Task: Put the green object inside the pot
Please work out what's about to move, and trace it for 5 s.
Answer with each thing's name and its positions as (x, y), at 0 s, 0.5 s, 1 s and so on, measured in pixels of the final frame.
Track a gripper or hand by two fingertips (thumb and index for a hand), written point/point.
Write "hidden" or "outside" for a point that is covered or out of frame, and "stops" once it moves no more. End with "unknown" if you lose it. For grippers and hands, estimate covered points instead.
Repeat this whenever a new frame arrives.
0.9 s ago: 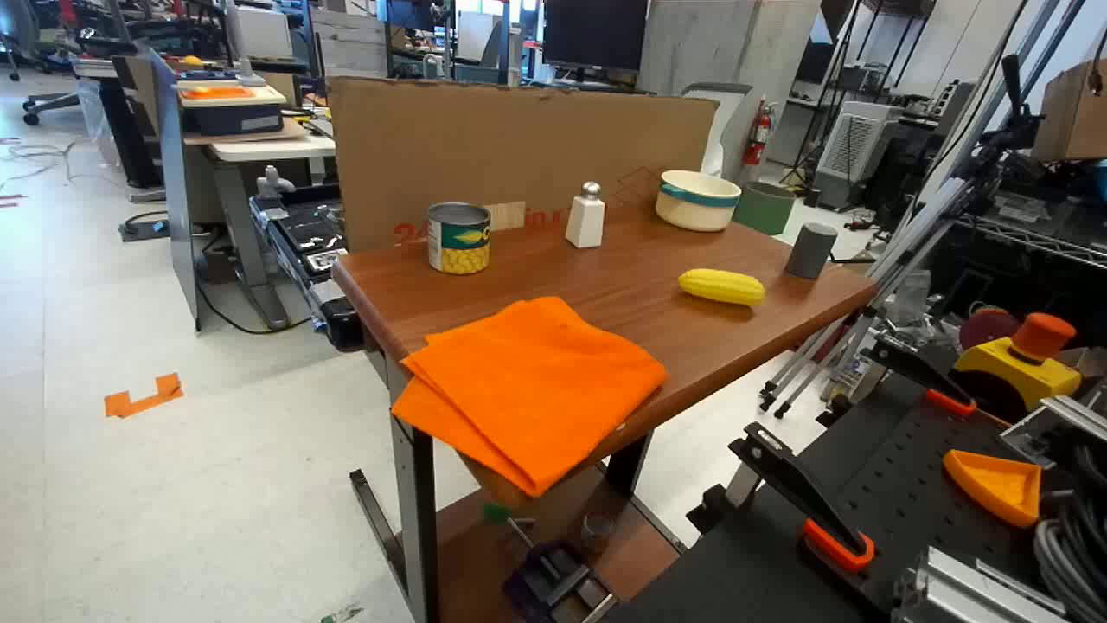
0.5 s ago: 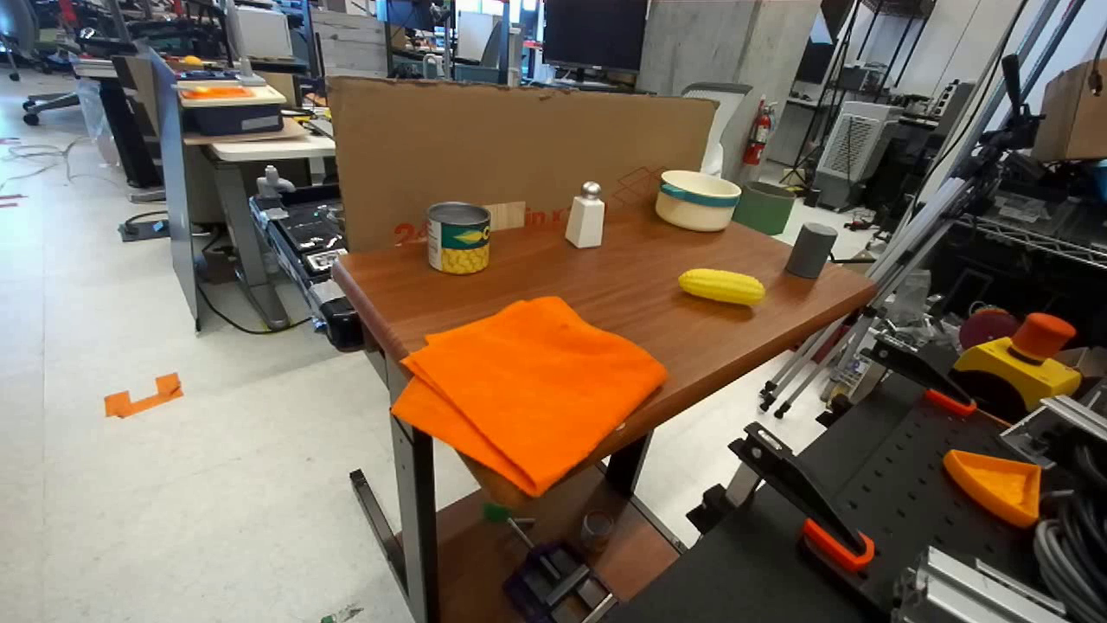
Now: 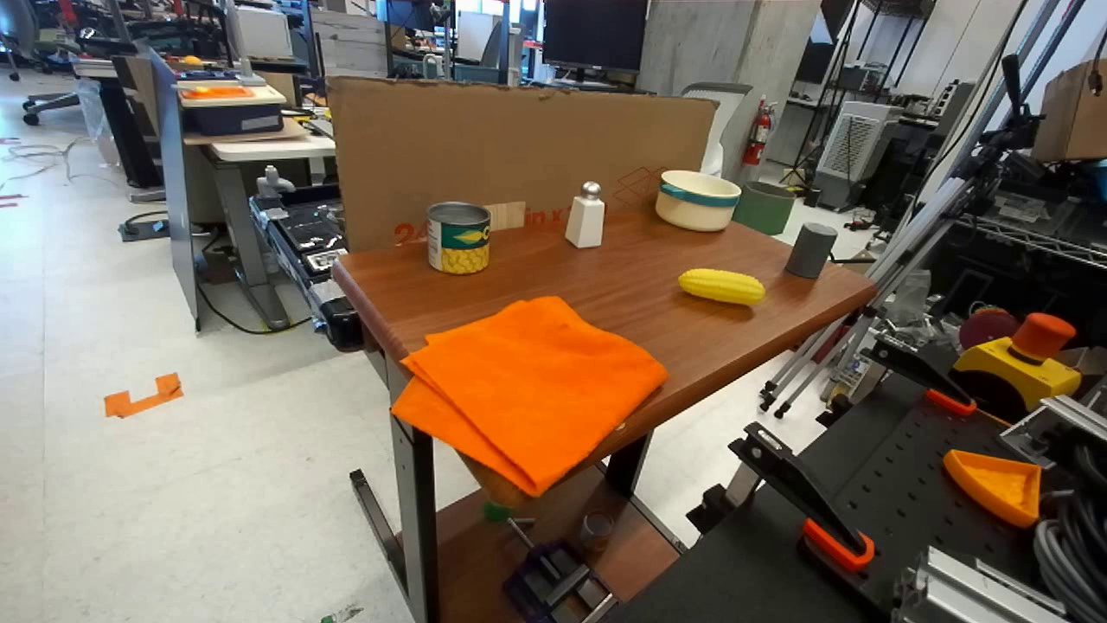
gray-green cylinder: (809, 251) (809, 251) (809, 251) (809, 251) (809, 251) (809, 251) (810, 251) (805, 236) (775, 170) (745, 103) (726, 125)
human hand: outside outside outside outside outside outside outside outside outside (1093, 225)/(1065, 244) (1094, 248)/(1073, 266)
gripper: outside outside (1010, 16)/(945, 7) (927, 85)/(868, 89) (897, 150)/(842, 157) (847, 206)/(794, 216) (838, 246)/(789, 261) (818, 260)/(791, 269) (788, 187)/(761, 190) (752, 113)/(724, 112) (728, 147)/(701, 147)

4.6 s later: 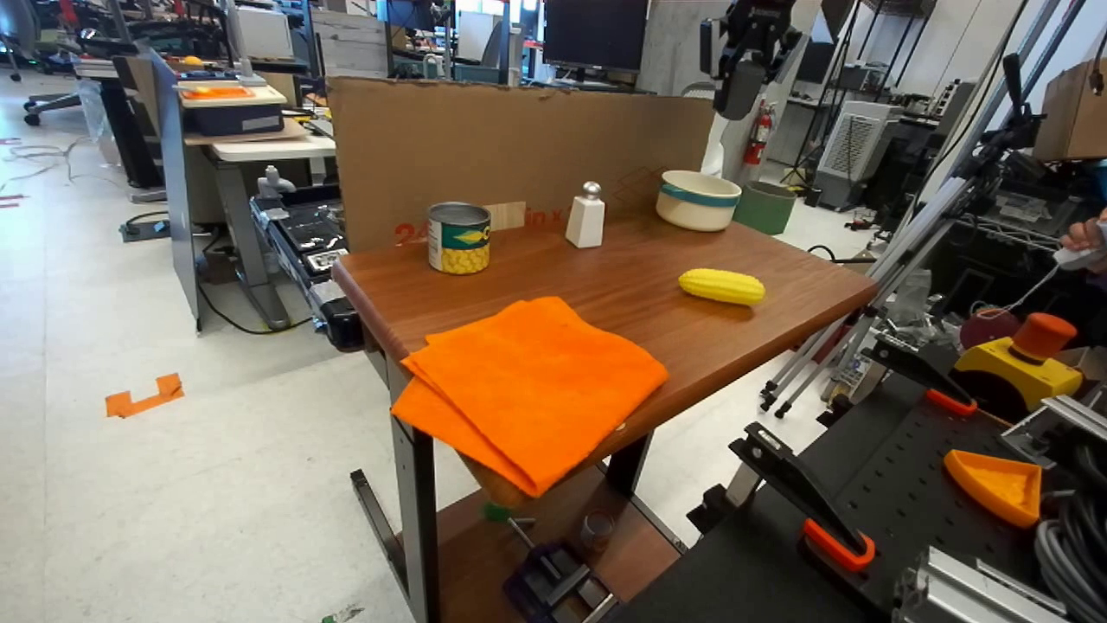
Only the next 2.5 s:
gray-green cylinder: (739, 90) (723, 133) (707, 177) (701, 197) hidden hidden
human hand: (1093, 225)/(1065, 244) (1094, 254)/(1075, 271) (1095, 283)/(1084, 299) outside outside outside
gripper: (745, 113)/(716, 112) (727, 160)/(700, 160) (716, 204)/(690, 207) (720, 212)/(686, 218) (740, 166)/(689, 174) (750, 150)/(698, 155)

